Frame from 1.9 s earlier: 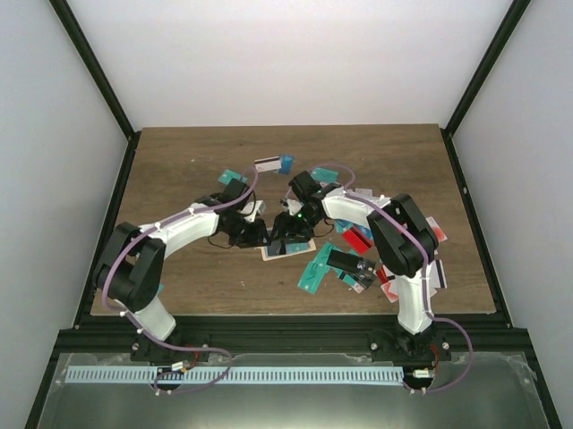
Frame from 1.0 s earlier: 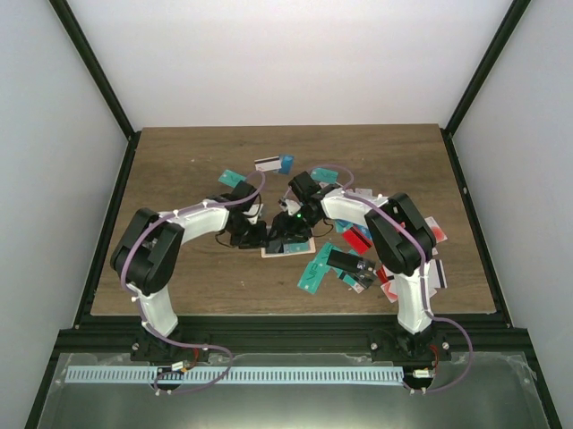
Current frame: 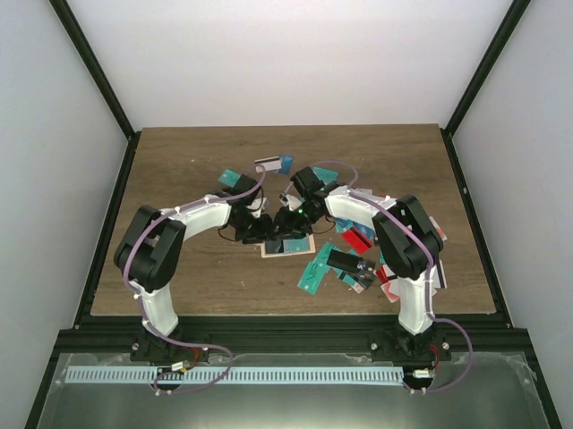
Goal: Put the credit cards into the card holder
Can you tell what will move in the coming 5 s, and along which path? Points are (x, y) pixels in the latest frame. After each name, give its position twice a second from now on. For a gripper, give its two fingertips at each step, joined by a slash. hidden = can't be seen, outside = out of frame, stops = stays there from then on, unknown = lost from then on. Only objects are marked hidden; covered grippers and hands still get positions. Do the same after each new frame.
robot's left gripper: (263, 240)/(276, 238) (261, 241)/(275, 239) (262, 241)/(275, 240) (271, 234)/(282, 232) (269, 236)/(279, 234) (265, 240)/(276, 238) (265, 243)/(277, 240) (266, 243)/(279, 239) (273, 239)/(285, 234) (271, 237)/(280, 234) (275, 231)/(277, 230)
robot's right gripper: (270, 234)/(280, 237) (272, 235)/(277, 236) (272, 235)/(278, 237) (288, 232)/(293, 233) (282, 234)/(286, 235) (286, 239)/(288, 240) stops

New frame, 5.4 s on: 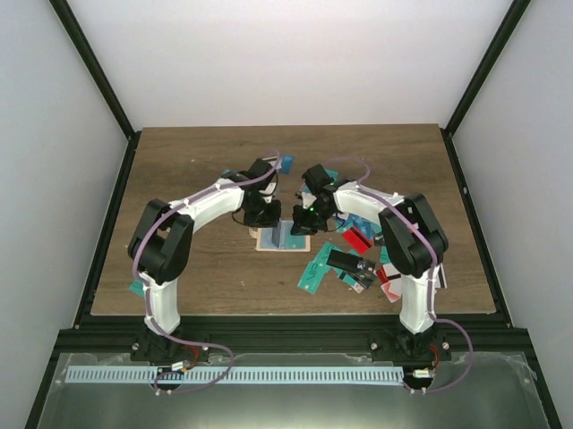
teal VIP card: (312, 277) (312, 277) (312, 277) (312, 277) (312, 277) (312, 277) (312, 277) (312, 277) (312, 279) (314, 288) (316, 302)
robot's left gripper: (274, 225)/(275, 225) (271, 220)/(272, 220) (281, 223)/(288, 224) (291, 215)/(304, 214) (261, 230)/(273, 229) (275, 239)/(287, 239) (272, 248)/(289, 247) (302, 258)/(320, 259) (312, 258)/(327, 263) (313, 275)/(327, 280) (316, 283)/(329, 289)
robot's right gripper: (293, 233)/(294, 233) (307, 233)/(309, 234) (304, 233)/(306, 233) (311, 232)/(312, 232) (307, 229)/(309, 229) (301, 229)/(302, 229) (304, 232)/(306, 232) (324, 253)/(332, 256) (333, 289)/(348, 299) (326, 309)/(342, 321) (320, 307)/(334, 319)

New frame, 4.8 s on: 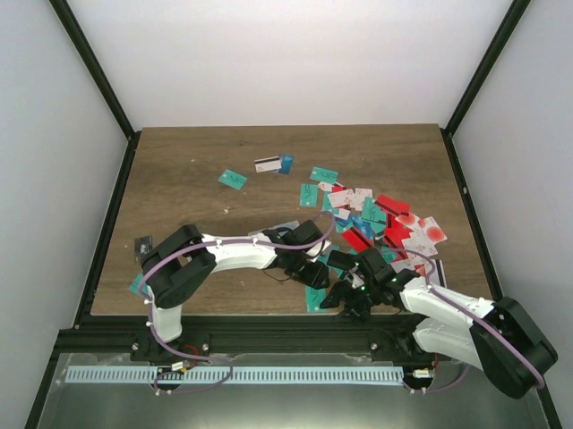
teal VIP card: (316, 298) (317, 306) (314, 307) (308, 312) (300, 312) (291, 312) (289, 311) (289, 311) (290, 313) (299, 304) (310, 267)
robot's left gripper: (314, 280)/(328, 286) (319, 288)/(331, 293) (318, 288)/(330, 293) (307, 290)/(320, 296) (302, 294)/(315, 300) (299, 293)/(312, 298) (267, 299)/(281, 304) (275, 311)/(288, 314) (280, 321)/(291, 323) (276, 307)/(287, 309) (259, 236)/(280, 240)
robot's right gripper: (320, 306)/(335, 318) (317, 307)/(330, 319) (314, 309)/(322, 317) (307, 314)/(316, 321) (302, 314)/(311, 320) (302, 314)/(302, 315) (295, 313)/(304, 319) (290, 321)/(301, 326) (290, 321)/(297, 323) (299, 313)/(299, 313) (311, 274)/(311, 274)

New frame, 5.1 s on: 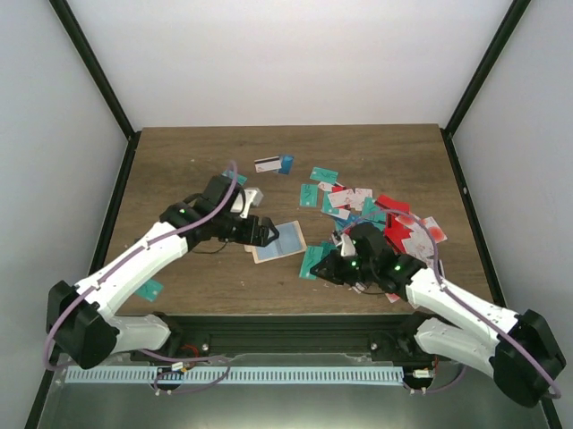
teal VIP card: (312, 262) (305, 249) (301, 238) (301, 233) (302, 233) (292, 240) (266, 257) (267, 245) (271, 240) (266, 241) (266, 247)
robot's left gripper: (253, 232)/(278, 236) (243, 221)/(266, 222) (267, 230)/(276, 230) (280, 235)/(283, 235) (299, 240)/(299, 240) (294, 243)/(294, 243) (264, 261)/(265, 261) (266, 247)/(267, 247) (269, 241)/(270, 241) (264, 245)/(264, 245) (265, 249)/(266, 249)
robot's right gripper: (312, 270)/(312, 270) (308, 256)/(308, 256) (306, 248)/(306, 248) (306, 241)/(306, 241) (307, 246)/(307, 246) (307, 244)/(311, 244) (307, 254)/(316, 258) (300, 230)/(307, 233) (303, 226)/(309, 229) (300, 230)/(305, 233) (299, 232)/(304, 235)

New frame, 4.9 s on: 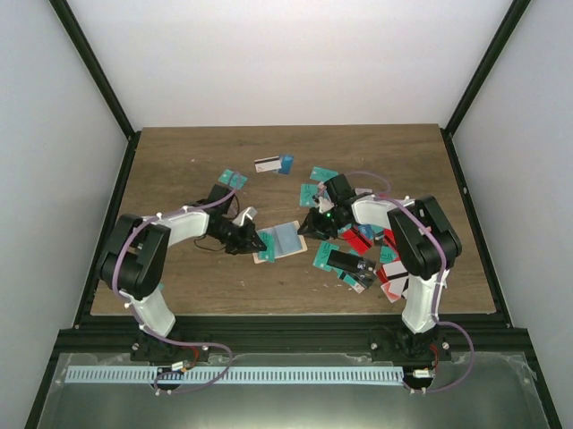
beige card holder with clear sleeves: (278, 241) (277, 242) (275, 242) (275, 242) (274, 241) (274, 241) (274, 241) (267, 242) (264, 243) (267, 244) (270, 246)
teal VIP card: (266, 247) (267, 246) (270, 244) (273, 240) (276, 238) (282, 238) (282, 238) (274, 240) (272, 242) (277, 243) (281, 244)
robot's left gripper: (265, 249)/(266, 248) (267, 247)/(267, 247) (268, 246)/(268, 246) (272, 242)/(272, 241) (274, 239)/(275, 238) (280, 239)/(280, 238) (277, 243)/(284, 238) (266, 245)/(280, 238) (264, 242)/(278, 237) (269, 244)/(284, 241) (266, 240)/(286, 236)
robot's right gripper: (299, 232)/(305, 234) (297, 233)/(302, 235) (297, 233)/(301, 235) (297, 233)/(301, 235) (297, 236)/(300, 237) (297, 237)/(300, 238) (298, 237)/(300, 238) (298, 238)/(301, 239) (292, 239)/(295, 241) (290, 239)/(293, 241) (300, 229)/(304, 231)

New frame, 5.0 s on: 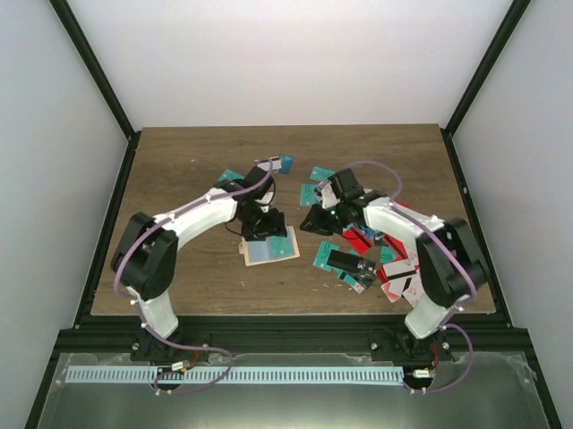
plain black card: (342, 261) (342, 261) (344, 261) (343, 264) (335, 276) (319, 284) (306, 287) stops
black printed card: (362, 266) (362, 266) (362, 266) (360, 270) (355, 284) (348, 294) (348, 296) hidden hidden hidden hidden
teal card with black stripe: (347, 276) (347, 276) (347, 276) (348, 279) (350, 289) (352, 297) (352, 297) (352, 297) (352, 297) hidden hidden
robot's left gripper: (265, 238)/(286, 235) (286, 247)/(306, 246) (319, 278)/(332, 279) (328, 277)/(337, 278) (324, 275)/(332, 276) (310, 280)/(317, 281) (299, 286)/(307, 287) (293, 307)/(301, 308) (290, 297)/(299, 298) (288, 272)/(300, 275) (299, 281)/(310, 283)
robot's right gripper: (301, 228)/(306, 229) (346, 253)/(355, 256) (347, 252)/(355, 254) (346, 248)/(353, 251) (336, 269)/(342, 271) (324, 282)/(330, 285) (308, 293)/(313, 296) (301, 316)/(307, 318) (312, 314)/(322, 317) (316, 313)/(333, 322) (314, 313)/(331, 325)

